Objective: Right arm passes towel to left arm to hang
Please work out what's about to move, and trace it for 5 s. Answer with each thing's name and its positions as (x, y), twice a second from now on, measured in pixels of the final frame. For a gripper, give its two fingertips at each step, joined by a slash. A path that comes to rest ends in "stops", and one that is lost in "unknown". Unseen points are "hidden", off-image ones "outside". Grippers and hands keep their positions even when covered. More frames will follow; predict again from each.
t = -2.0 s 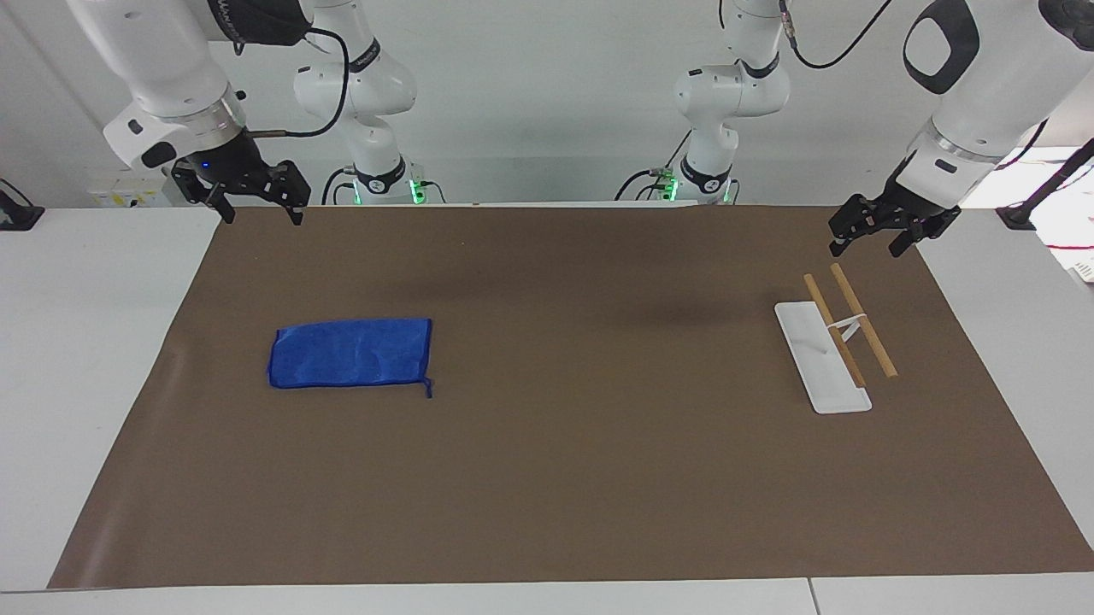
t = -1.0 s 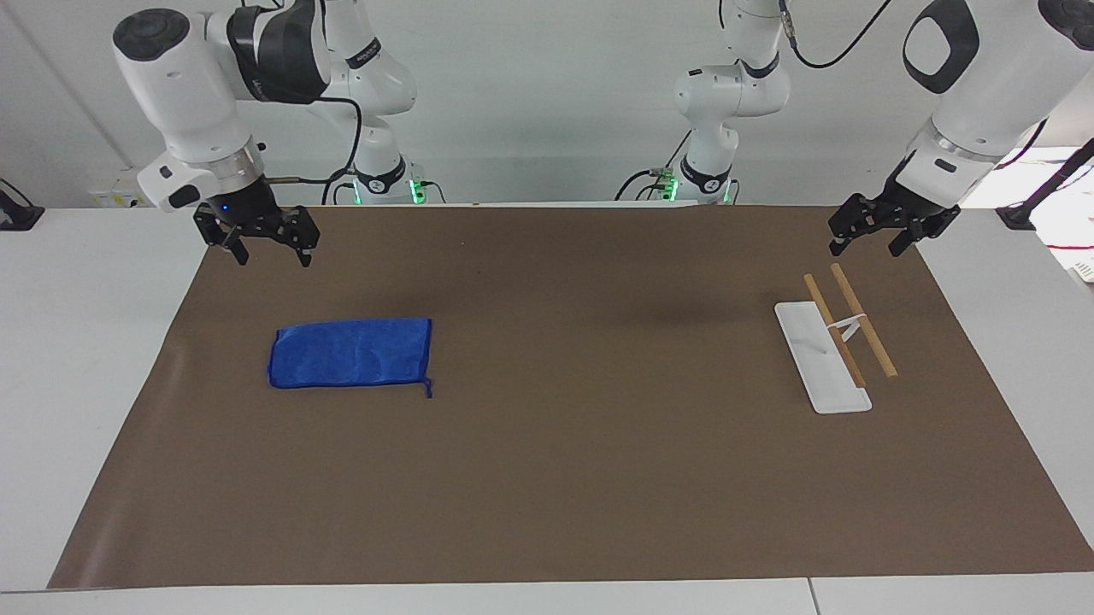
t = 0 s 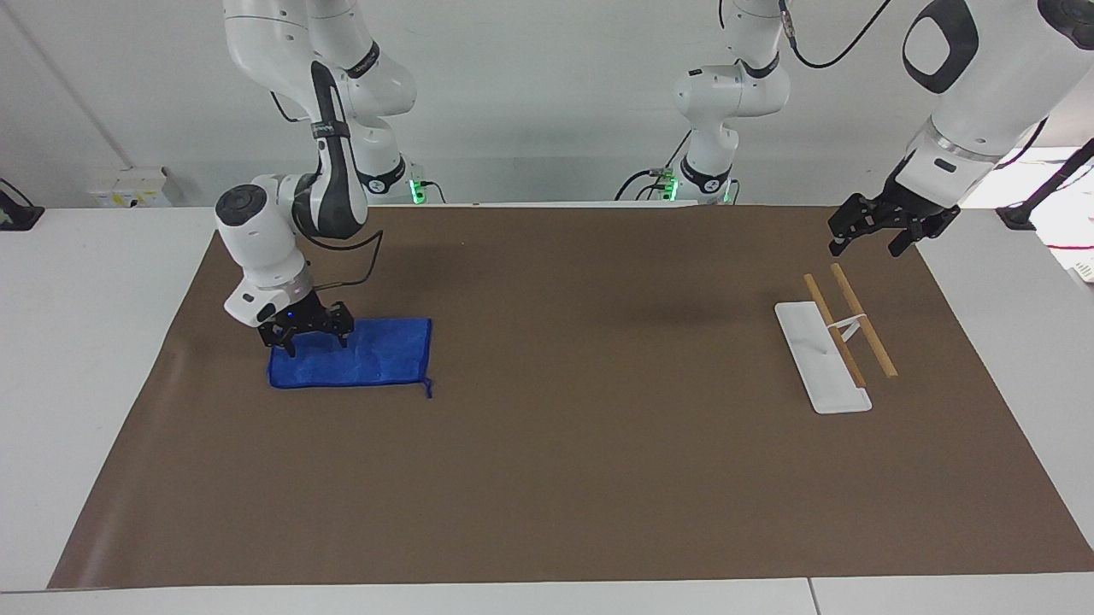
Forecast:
blue towel: (350, 354) (350, 354) (354, 357) (363, 359) (390, 352) (481, 342) (591, 326) (641, 300) stops
robot's left gripper: (837, 251)/(892, 251) (837, 252)/(892, 251) (837, 252)/(892, 251) (838, 252)/(892, 251) (838, 252)/(892, 251) (836, 255)/(891, 254) (781, 273)/(832, 266) (727, 297)/(747, 269) (704, 313)/(701, 273) (678, 318)/(667, 277) (661, 325)/(647, 298)
robot's right gripper: (295, 354)/(343, 346) (299, 356)/(345, 348) (315, 362)/(336, 359) (328, 353)/(331, 353) (368, 336)/(372, 336) (473, 331)/(476, 331) (582, 312)/(584, 312) (638, 284)/(639, 285) (647, 281)/(648, 282) stops

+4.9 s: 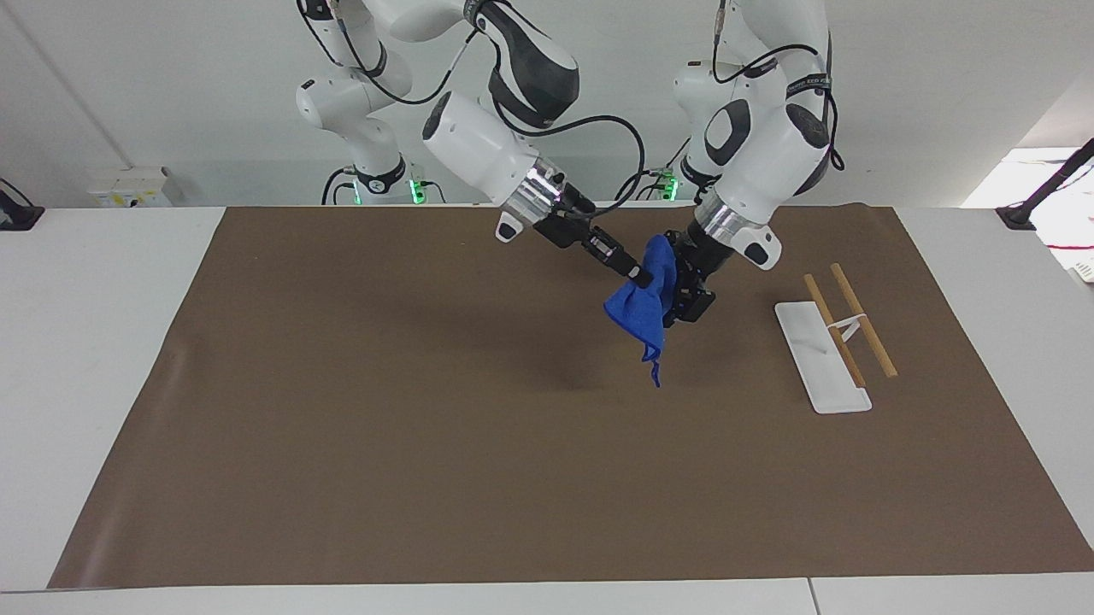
blue towel: (646, 296) (645, 295) (657, 299) (702, 323) (727, 335) (825, 342) (874, 334) (869, 335) (861, 340) (852, 348) (848, 352)
robot's left gripper: (664, 326)/(647, 289) (658, 317)/(656, 314) (666, 315)/(666, 314) (707, 323)/(706, 322) (761, 332)/(760, 331) (858, 336)/(857, 335) (935, 320)/(934, 319) (937, 317)/(937, 317) (919, 329)/(919, 328) (924, 335)/(914, 324) (957, 330)/(927, 297)
robot's right gripper: (647, 282)/(648, 283) (647, 282)/(648, 283) (646, 283)/(647, 284) (600, 305)/(622, 308) (485, 351)/(527, 350) (367, 334)/(416, 338) (258, 280)/(315, 285) (226, 214)/(289, 220) (233, 226)/(295, 231) stops

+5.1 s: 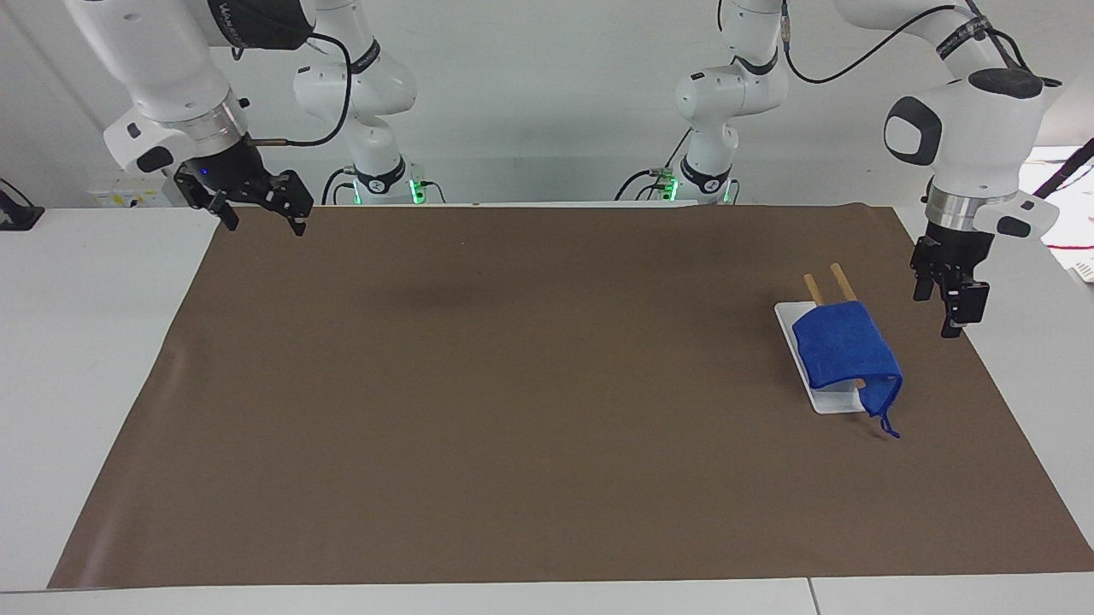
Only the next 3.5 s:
robot's left gripper: (950, 335)/(923, 301) (875, 356)/(872, 323) (851, 319)/(882, 294) (828, 252)/(883, 242) (824, 231)/(879, 227) (833, 229)/(888, 226) stops

